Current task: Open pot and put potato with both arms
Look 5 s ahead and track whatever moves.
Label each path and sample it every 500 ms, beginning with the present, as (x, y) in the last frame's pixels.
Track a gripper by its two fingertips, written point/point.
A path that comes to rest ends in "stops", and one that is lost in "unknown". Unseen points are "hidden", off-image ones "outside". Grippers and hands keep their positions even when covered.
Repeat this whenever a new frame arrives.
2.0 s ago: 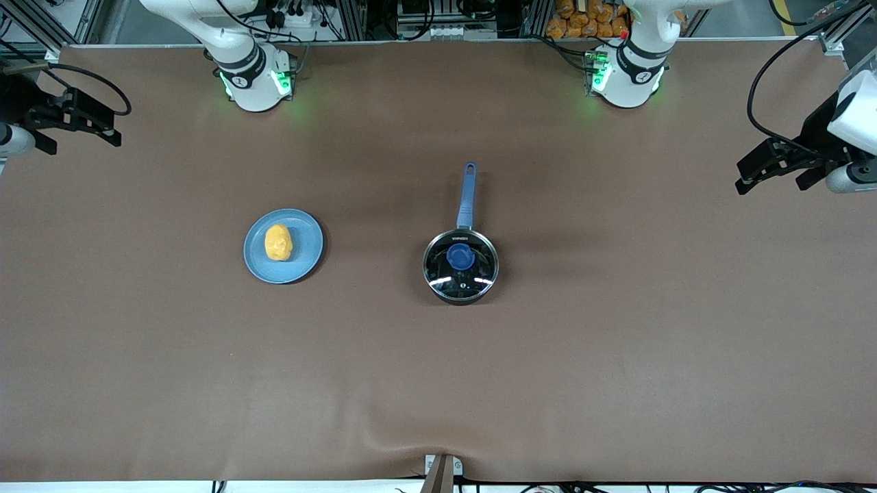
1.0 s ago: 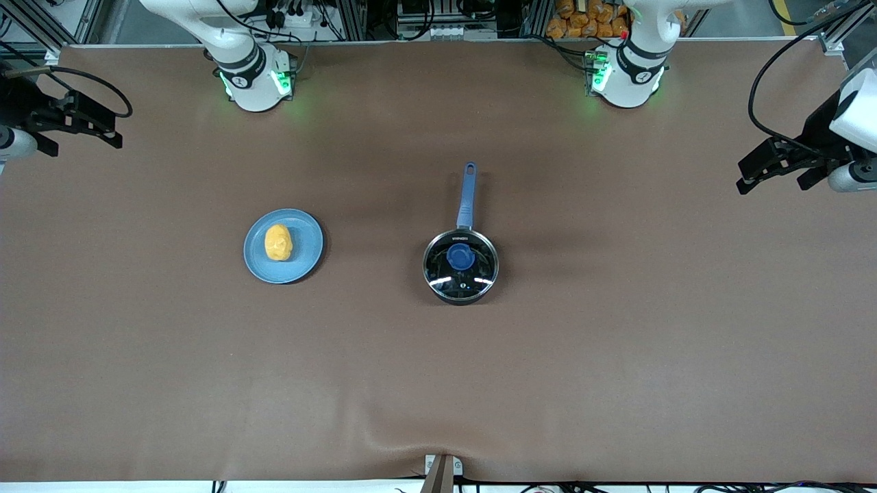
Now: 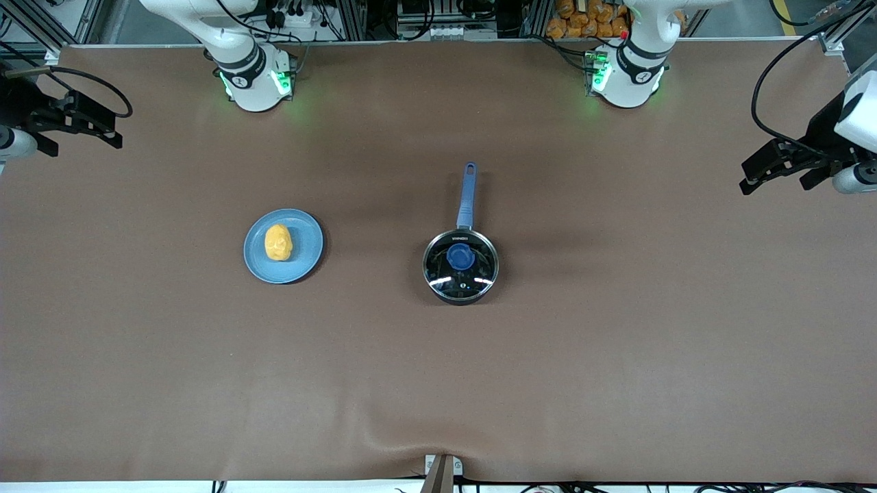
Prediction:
glass lid with blue knob: (460, 264) (460, 264) (460, 264) (460, 264) (460, 264) (460, 264) (460, 264) (460, 264) (460, 264) (462, 265) (496, 271)
robot's left gripper: (745, 191)/(800, 185) (698, 196)/(753, 193) (575, 202)/(625, 199) (509, 223)/(554, 218) (463, 239)/(503, 231) (451, 253)/(489, 245) (444, 260)/(483, 252) (443, 262)/(480, 254) (445, 262)/(473, 255) (449, 264)/(466, 259) (471, 266)/(489, 260)

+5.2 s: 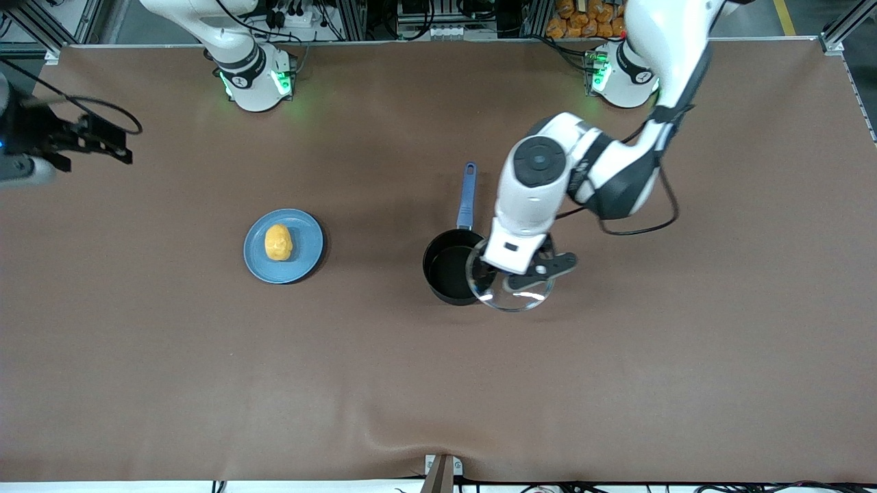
glass lid with blue knob: (510, 274) (575, 259) (639, 245) (672, 245) (649, 269) (639, 281) (633, 287) (630, 289) stops
yellow potato: (278, 242) (278, 242) (278, 242) (278, 242) (278, 242) (283, 242) (284, 241) (323, 247) (380, 255) (437, 264) (456, 264)
robot's left gripper: (501, 271)/(519, 264) (579, 250)/(599, 244) (654, 230)/(675, 228) (661, 239)/(682, 237) (640, 269)/(658, 267) (629, 281)/(646, 281) (625, 285)/(642, 284) (619, 286)/(639, 285) (615, 288)/(649, 287) (645, 282)/(684, 278) (665, 261)/(707, 253)
robot's right gripper: (73, 166)/(129, 159) (109, 217)/(159, 210) (168, 247)/(214, 239) (220, 253)/(258, 247) (243, 245)/(278, 239) (265, 246)/(294, 242) (274, 246)/(294, 243) (276, 256)/(300, 254) (377, 261)/(403, 259) (432, 269)/(457, 268) (448, 269)/(471, 269)

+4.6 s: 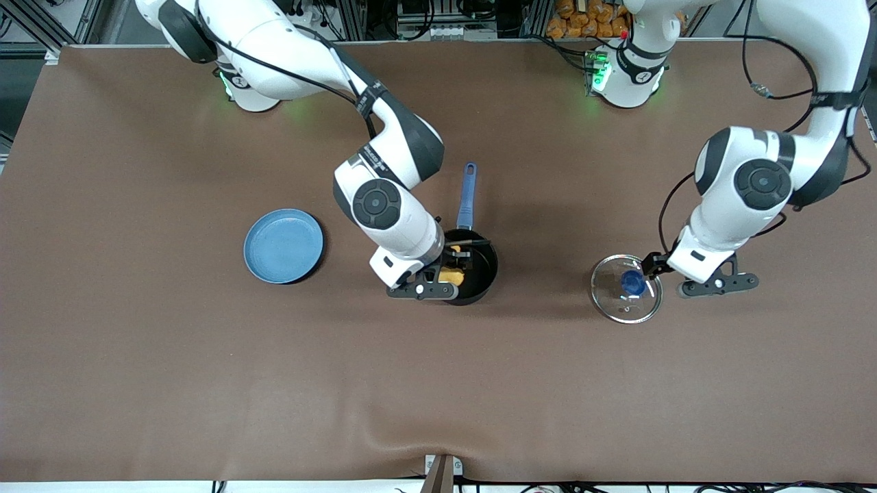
robot's left gripper: (653, 276)/(692, 271) (673, 258)/(716, 249) (721, 236)/(769, 227) (741, 228)/(792, 219) (763, 218)/(815, 212) (775, 193)/(831, 188) (774, 193)/(832, 188) (757, 202)/(813, 198) (739, 202)/(796, 200) stops
robot's right gripper: (437, 270)/(462, 269) (450, 269)/(473, 269) (455, 262)/(477, 261) (452, 262)/(474, 262) (444, 267)/(476, 266) (436, 273)/(475, 273) (351, 265)/(398, 271) (200, 241)/(250, 250) (97, 206)/(152, 211) (71, 171)/(131, 167) (63, 172)/(124, 165)

